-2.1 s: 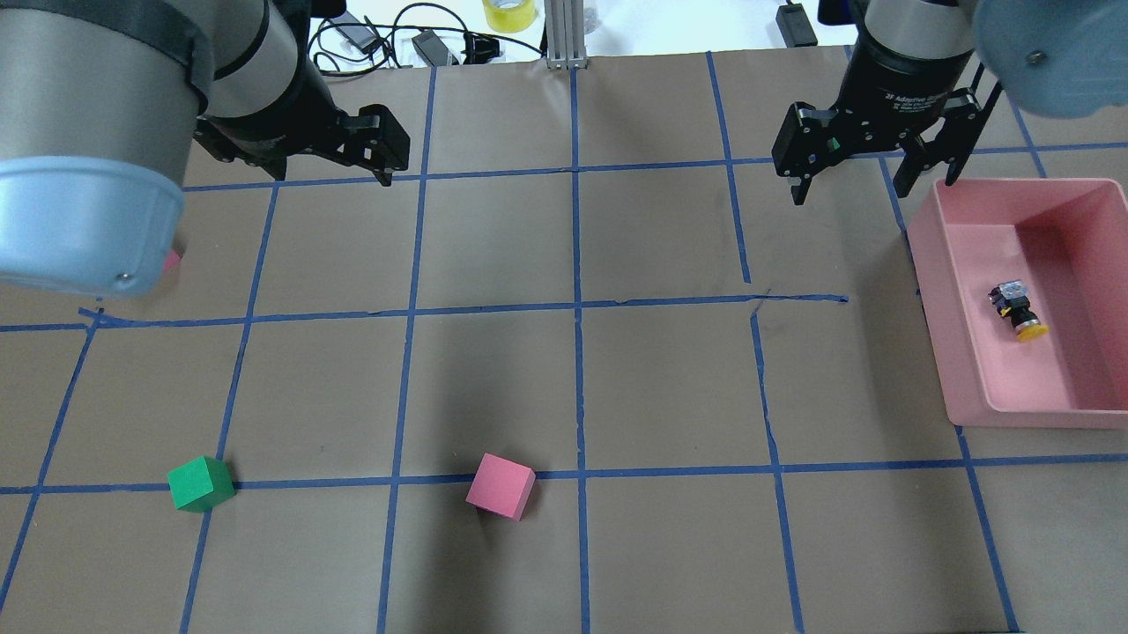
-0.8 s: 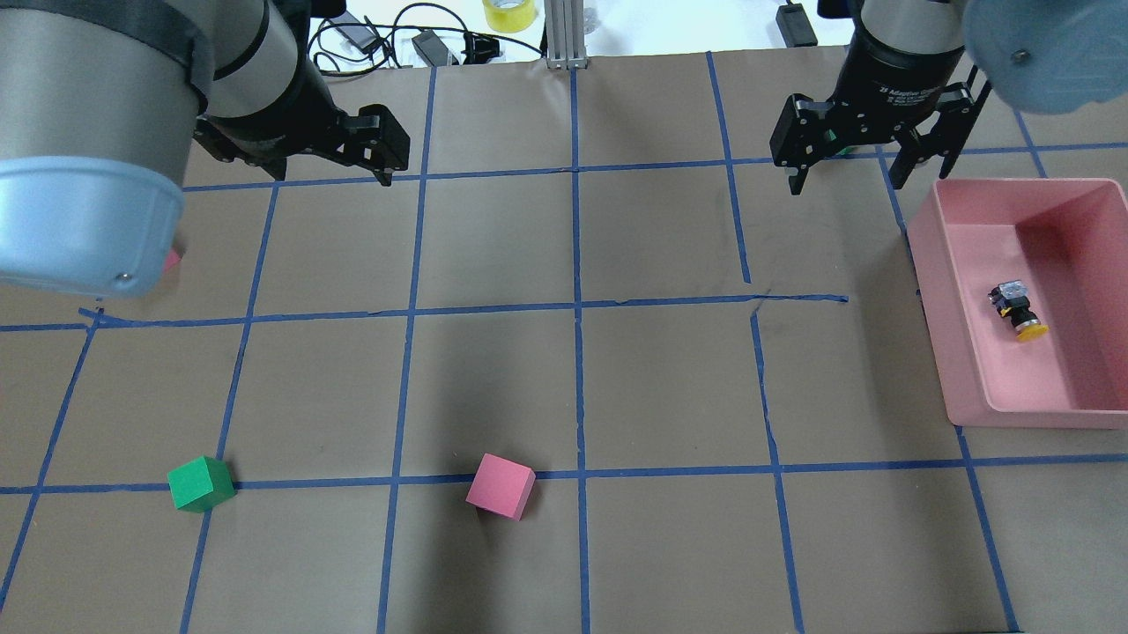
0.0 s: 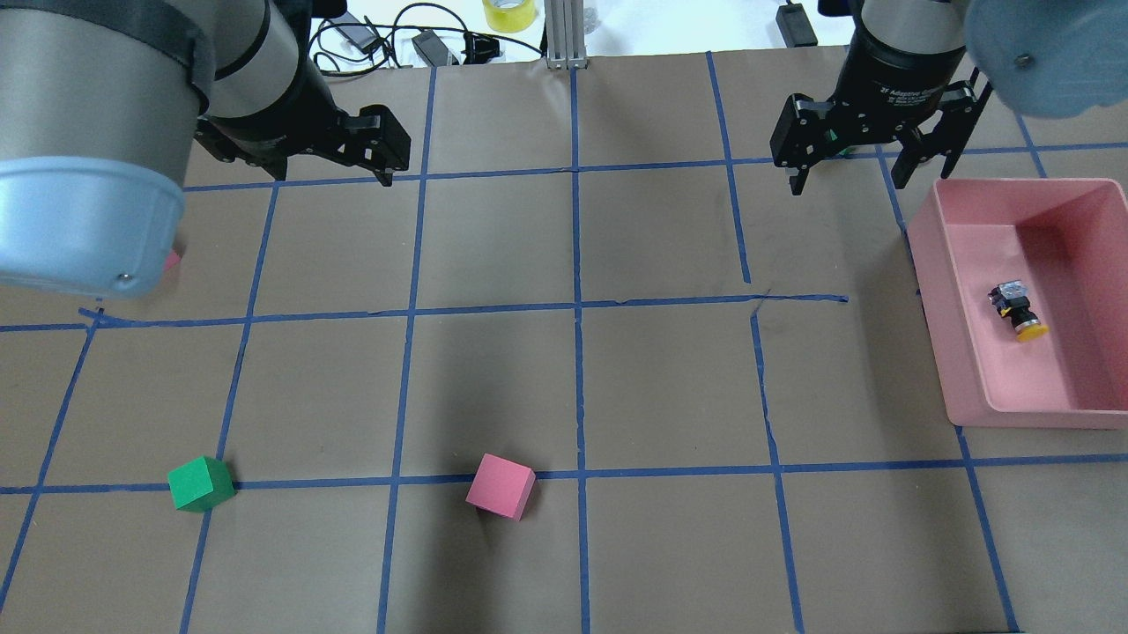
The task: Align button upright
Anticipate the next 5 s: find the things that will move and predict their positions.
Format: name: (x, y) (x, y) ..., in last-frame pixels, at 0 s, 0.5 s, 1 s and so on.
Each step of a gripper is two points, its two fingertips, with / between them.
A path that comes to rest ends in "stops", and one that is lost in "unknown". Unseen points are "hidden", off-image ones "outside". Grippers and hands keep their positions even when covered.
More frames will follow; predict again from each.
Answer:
yellow-capped push button: (1017, 310) (1017, 310) (1017, 310) (1017, 310) (1017, 310) (1017, 310) (1017, 310) (1017, 310) (1018, 310) (1027, 313) (1058, 281)
robot's left gripper: (288, 171)/(385, 175) (288, 171)/(385, 175) (298, 180)/(394, 183) (304, 201)/(399, 203) (290, 188)/(387, 189) (277, 175)/(375, 174) (274, 179)/(369, 178) (279, 174)/(374, 174) (276, 159)/(373, 159) (273, 165)/(368, 167) (307, 174)/(397, 171)
robot's right gripper: (798, 186)/(892, 181) (825, 182)/(922, 174) (927, 199)/(1025, 189) (1001, 225)/(1094, 226) (1022, 277)/(1105, 283) (1009, 298)/(1085, 307) (999, 305)/(1073, 313) (994, 312)/(1067, 320) (995, 316)/(1056, 323) (1010, 318)/(1041, 322) (1037, 286)/(1070, 291)

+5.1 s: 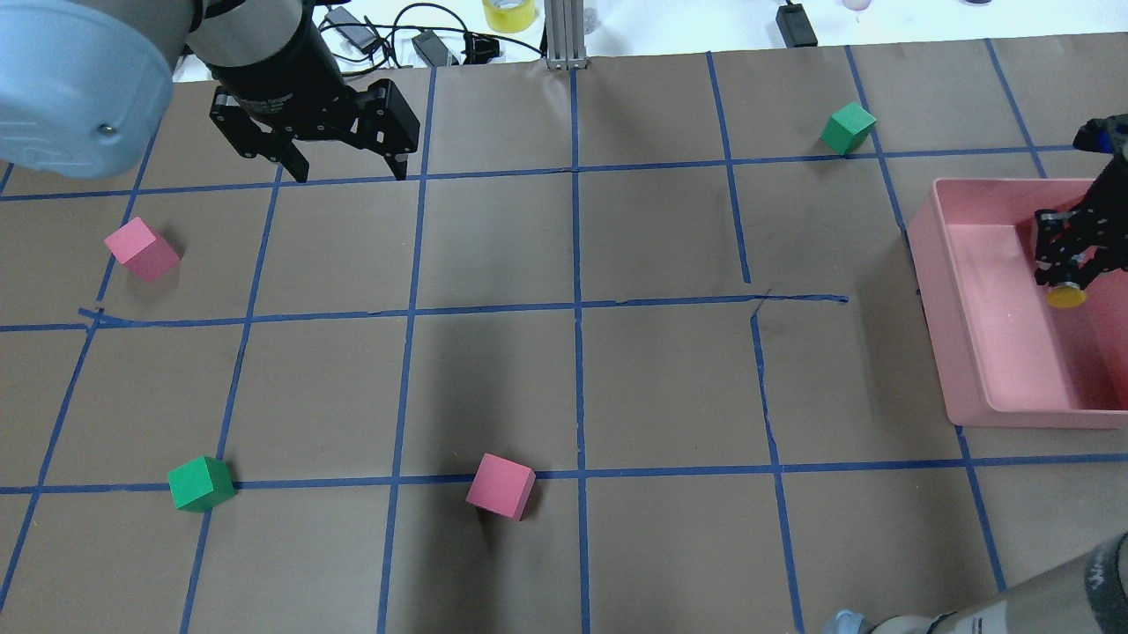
yellow-capped push button: (1063, 276) (1042, 220) (879, 183) (742, 174) (618, 208) (570, 231) (562, 243) (561, 253) stops
robot's left gripper: (308, 174)/(398, 171) (300, 180)/(391, 178) (297, 184)/(388, 183) (279, 181)/(370, 177) (275, 187)/(366, 182) (274, 198)/(365, 193) (272, 202)/(364, 197) (262, 209)/(355, 205) (260, 208)/(353, 206) (300, 232)/(386, 229) (410, 252)/(482, 245)
robot's right gripper: (1042, 278)/(1075, 283) (1036, 223)/(1072, 226) (853, 187)/(887, 188) (693, 181)/(723, 182) (601, 208)/(628, 210) (555, 235)/(580, 235) (548, 261)/(572, 261) (547, 265)/(573, 265) (531, 248)/(591, 247) (601, 186)/(668, 187) (756, 116)/(834, 127)

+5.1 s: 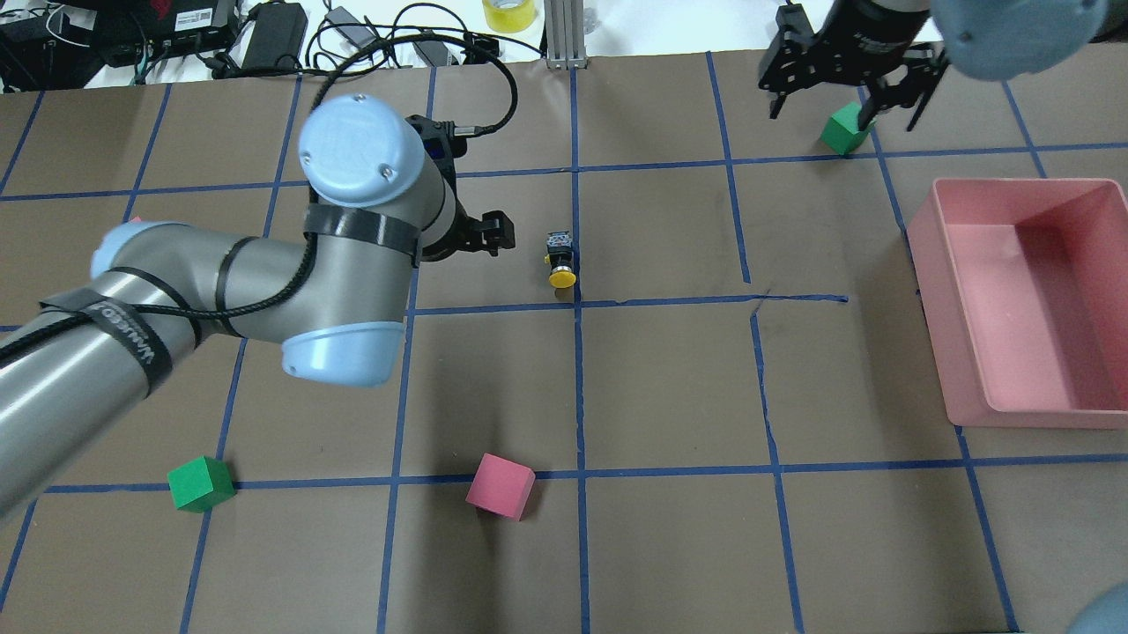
yellow-capped push button: (561, 259) hidden hidden (561, 259) (561, 259) hidden hidden hidden (574, 291) (573, 286) (570, 281)
robot's left gripper: (420, 253)/(491, 246) (484, 263)/(547, 254) (518, 273)/(577, 264) (532, 274)/(586, 270) (551, 249)/(577, 248) (539, 221)/(567, 222) (545, 266)/(573, 257) (574, 293)/(596, 275) (561, 293)/(582, 276) (565, 294)/(586, 277) (526, 273)/(571, 238)
robot's right gripper: (778, 112)/(858, 123) (856, 132)/(950, 138) (856, 169)/(950, 175) (849, 185)/(943, 187) (812, 195)/(906, 184) (809, 200)/(903, 188) (816, 201)/(910, 189) (816, 205)/(913, 194) (789, 209)/(886, 205) (782, 196)/(878, 193) (781, 196)/(877, 193)

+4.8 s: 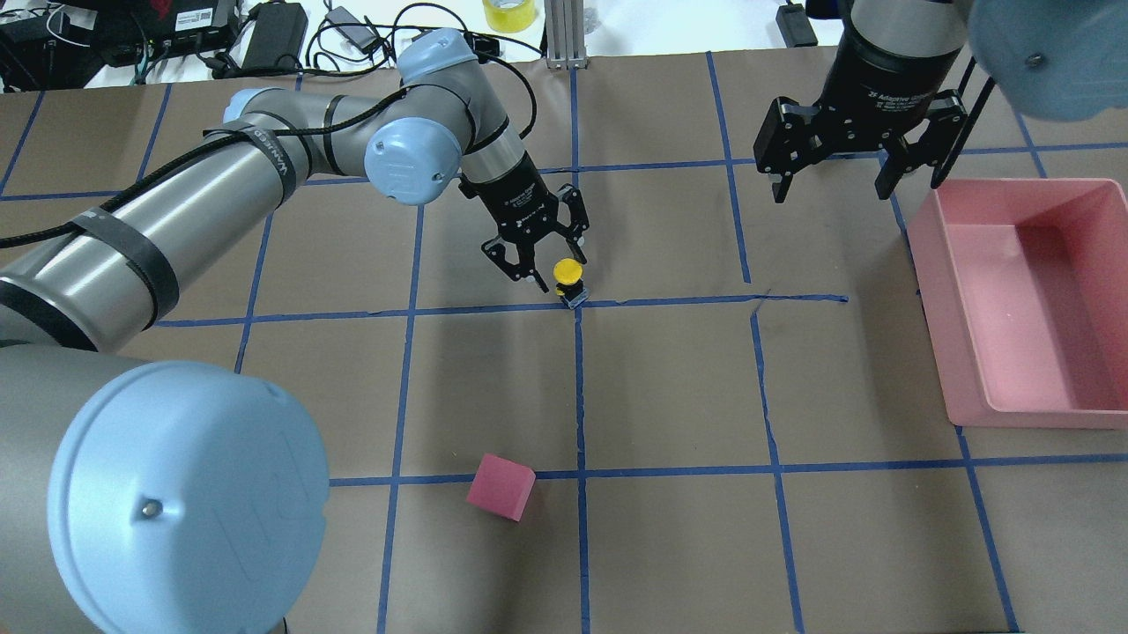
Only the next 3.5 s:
robot's left gripper: (551, 285)/(578, 265) (499, 254)/(555, 215) (409, 247)/(487, 233) (336, 206)/(424, 212) (320, 168)/(410, 178) (316, 163)/(407, 172) (317, 171)/(409, 171) (315, 179)/(407, 176)

